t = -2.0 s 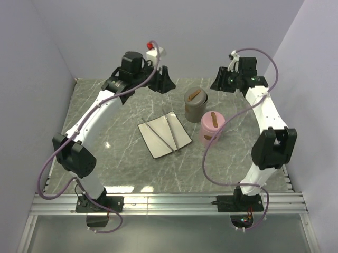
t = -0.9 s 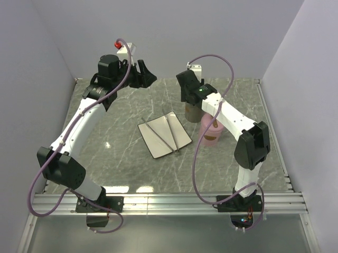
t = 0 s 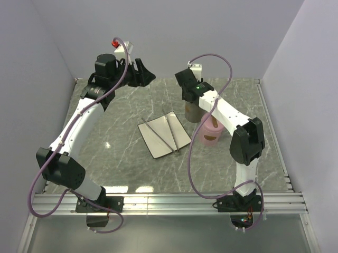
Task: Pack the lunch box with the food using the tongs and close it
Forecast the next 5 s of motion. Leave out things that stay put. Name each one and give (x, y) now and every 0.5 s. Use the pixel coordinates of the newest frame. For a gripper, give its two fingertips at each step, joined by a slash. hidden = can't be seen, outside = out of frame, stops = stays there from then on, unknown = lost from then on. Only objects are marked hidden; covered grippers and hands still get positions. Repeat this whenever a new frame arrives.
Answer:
gray lid with brown strap: (195, 96) (196, 97) (197, 96) (199, 92) (199, 91) (198, 94) (197, 96) stops
robot's left gripper: (144, 75)/(155, 76) (145, 75)/(155, 76) (145, 76)/(155, 76) (144, 78)/(158, 79) (138, 81)/(152, 83) (135, 81)/(149, 83) (135, 81)/(149, 83) (135, 81)/(149, 83) (138, 85)/(151, 86) (141, 86)/(153, 87) (152, 89)/(158, 88)
robot's right gripper: (190, 95)/(198, 95) (194, 96)/(196, 96) (196, 95)/(198, 95) (206, 91)/(208, 91) (199, 87)/(200, 87) (198, 93)/(199, 93) (197, 94)/(198, 94) (197, 96)/(198, 96) (196, 97)/(197, 96) (195, 94)/(205, 93) (199, 83)/(207, 85)

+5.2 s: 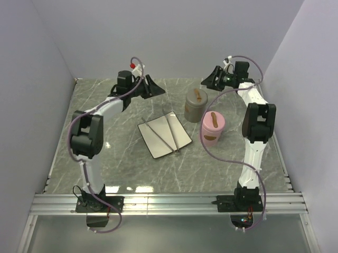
gray lid with brown strap: (196, 98) (196, 99) (194, 104) (199, 113) (204, 125) (207, 136) (206, 142) stops
gray cylindrical lunch box: (195, 108) (195, 109) (193, 114) (197, 123) (203, 134) (205, 145) (204, 151) stops
pink lunch box with lid: (212, 129) (212, 129) (212, 129) (217, 133) (225, 139) (229, 141) stops
robot's left gripper: (161, 93)/(165, 91) (175, 94)/(177, 93) (184, 102)/(186, 102) (187, 118)/(188, 118) (194, 125)/(195, 124) (195, 133)/(195, 133) (194, 141)/(194, 141) (191, 140)/(194, 141) (188, 132)/(192, 134) (192, 121)/(196, 124) (193, 123)/(198, 124)
robot's right gripper: (201, 84)/(206, 87) (194, 86)/(197, 90) (188, 102)/(190, 106) (189, 109)/(191, 112) (193, 121)/(195, 124) (195, 133)/(197, 135) (193, 138)/(195, 139) (205, 105)/(211, 103) (244, 111)/(251, 106) (249, 143)/(255, 130) (239, 156)/(241, 141)

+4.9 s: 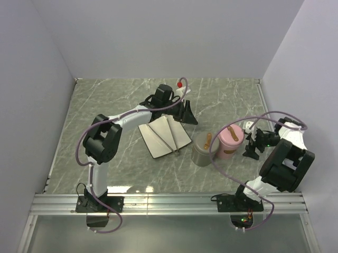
gray lid with brown strap: (206, 143) (206, 143) (200, 146) (190, 150) (184, 153) stops
gray cylindrical lunch box: (204, 152) (204, 152) (198, 154) (189, 158) (183, 161) stops
pink lunch box with lid: (229, 142) (229, 142) (220, 143) (212, 151) (208, 157) (206, 159) stops
robot's left gripper: (193, 122)/(198, 123) (194, 124)/(198, 125) (192, 128)/(196, 128) (193, 134)/(197, 135) (192, 141)/(195, 142) (192, 142)/(195, 143) (184, 110)/(188, 113) (165, 115)/(169, 124) (177, 141)/(178, 153) (180, 149)/(180, 160) (182, 147)/(182, 159)
robot's right gripper: (243, 155)/(246, 140) (235, 154)/(237, 138) (229, 155)/(228, 140) (223, 162)/(220, 147) (219, 163)/(216, 147) (216, 165)/(212, 149) (228, 152)/(228, 134) (223, 149)/(226, 129) (210, 151)/(214, 133) (207, 154)/(211, 137) (207, 153)/(211, 136)

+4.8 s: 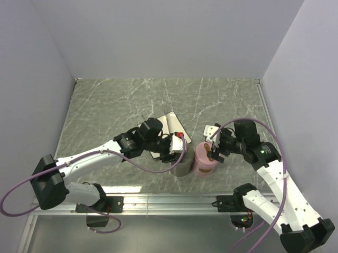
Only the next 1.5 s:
robot's left gripper: (182, 148)/(182, 159) (176, 136)/(178, 152) (129, 90)/(145, 97) (109, 121)/(126, 122)
robot's right gripper: (207, 154)/(211, 137) (206, 144)/(214, 125) (225, 115)/(242, 108) (228, 128)/(244, 128)

